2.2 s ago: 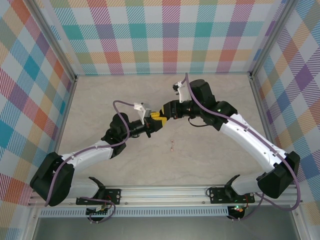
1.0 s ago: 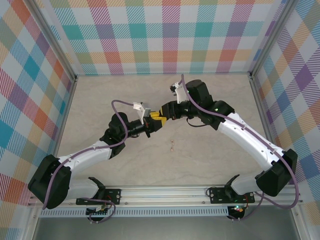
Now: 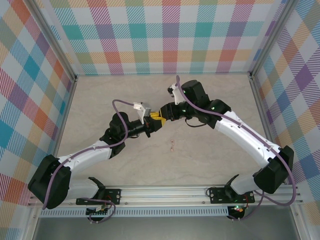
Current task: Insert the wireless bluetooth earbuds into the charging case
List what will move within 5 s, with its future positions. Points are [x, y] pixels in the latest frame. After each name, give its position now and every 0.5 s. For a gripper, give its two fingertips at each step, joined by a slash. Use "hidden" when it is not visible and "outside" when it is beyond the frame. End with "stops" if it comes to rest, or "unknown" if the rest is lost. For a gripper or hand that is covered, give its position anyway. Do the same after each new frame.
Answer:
robot's right gripper: [160, 112]/[163, 111] [158, 112]/[164, 111] [160, 112]/[166, 110] [162, 111]/[169, 109] [165, 108]/[167, 107] [163, 111]/[165, 110] [162, 112]/[163, 112] [175, 104]/[178, 104] [174, 109]/[176, 108] [168, 111]/[170, 111] [169, 111]/[171, 110]

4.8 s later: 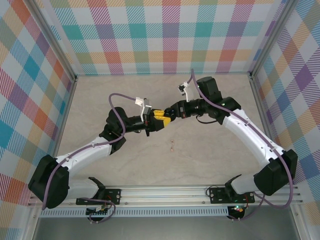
black round charging case: [170, 115] [170, 118] [168, 111] [167, 103] stops
robot's left gripper: [169, 116]/[170, 119] [170, 117]/[171, 120] [169, 111]/[170, 113] [165, 101]/[167, 101] [167, 104]/[169, 103] [165, 105]/[170, 104] [154, 105]/[163, 104] [144, 111]/[153, 110] [140, 118]/[150, 117] stops
robot's right gripper: [168, 111]/[170, 111] [171, 110]/[172, 109] [178, 109]/[180, 108] [185, 111]/[189, 111] [186, 115]/[190, 115] [186, 117]/[190, 116] [185, 119]/[194, 118] [180, 113]/[190, 112] [176, 109]/[187, 108] [176, 111]/[187, 110] [178, 112]/[185, 111]

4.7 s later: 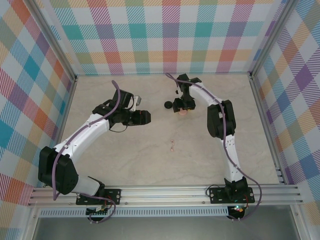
pink round charging case: [182, 112] [180, 113] [174, 120] [170, 122] stops
robot's left gripper: [140, 121]/[149, 120] [140, 121]/[149, 120] [139, 121]/[149, 120] [141, 122]/[151, 121] [157, 114]/[164, 113] [164, 115]/[165, 115] [165, 118]/[165, 118] [164, 123]/[165, 123] [157, 124]/[159, 124] [155, 121]/[160, 118] [159, 122]/[164, 120]
robot's right gripper: [177, 112]/[186, 110] [176, 113]/[183, 111] [166, 122]/[173, 118] [167, 121]/[176, 117] [176, 126]/[181, 126] [177, 128]/[179, 128] [174, 126]/[176, 126] [174, 125]/[177, 125] [177, 123]/[180, 124] [173, 119]/[178, 121] [171, 121]/[174, 122]

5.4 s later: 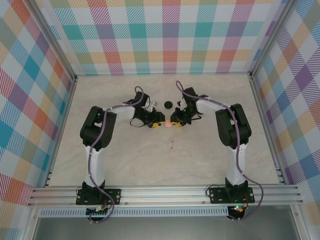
pink round charging case: [169, 124] [169, 124] [167, 123] [166, 122] [165, 109] [166, 104] [168, 105] stops
robot's left gripper: [161, 125]/[166, 122] [166, 125]/[170, 122] [167, 124]/[170, 122] [165, 124]/[167, 123] [162, 102]/[164, 102] [164, 102]/[165, 103] [168, 105]/[169, 107] [168, 104]/[169, 106] [170, 103]/[171, 106] [170, 106]/[171, 109] [170, 107]/[171, 109]
robot's right gripper: [171, 123]/[174, 124] [171, 123]/[173, 124] [171, 123]/[173, 124] [174, 122]/[178, 124] [180, 104]/[185, 106] [174, 108]/[179, 107] [171, 108]/[174, 106] stops

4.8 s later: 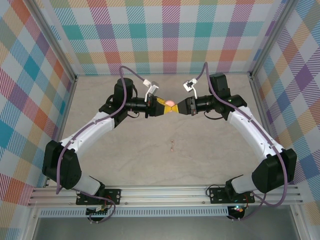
pink round charging case: [170, 106] [169, 107] [170, 112] [170, 112] [171, 111] [170, 109] [169, 108] [166, 107] [164, 106] stops
robot's left gripper: [170, 107]/[171, 109] [169, 109]/[170, 112] [170, 115]/[170, 118] [170, 116]/[171, 119] [171, 113]/[172, 116] [171, 110]/[172, 113] [169, 110]/[170, 113] [166, 108]/[167, 111] [162, 108]/[164, 111] stops
robot's right gripper: [172, 109]/[173, 108] [171, 111]/[173, 110] [171, 110]/[174, 109] [171, 110]/[175, 108] [172, 108]/[178, 104] [174, 106]/[182, 103] [184, 115]/[194, 113] [181, 137]/[189, 138] [172, 142]/[178, 142] [170, 139]/[175, 139] [176, 140]/[180, 140]

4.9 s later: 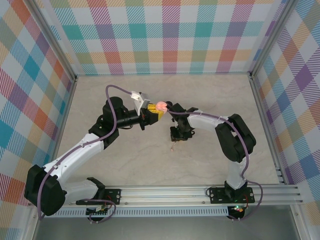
robot's right gripper: [174, 140]/[179, 140] [176, 139]/[183, 139] [174, 142]/[178, 142] [174, 143]/[176, 143] [178, 145]/[181, 145] [183, 140]/[186, 140] [176, 138]/[184, 138] [176, 140]/[183, 142] [176, 141]/[182, 143] stops

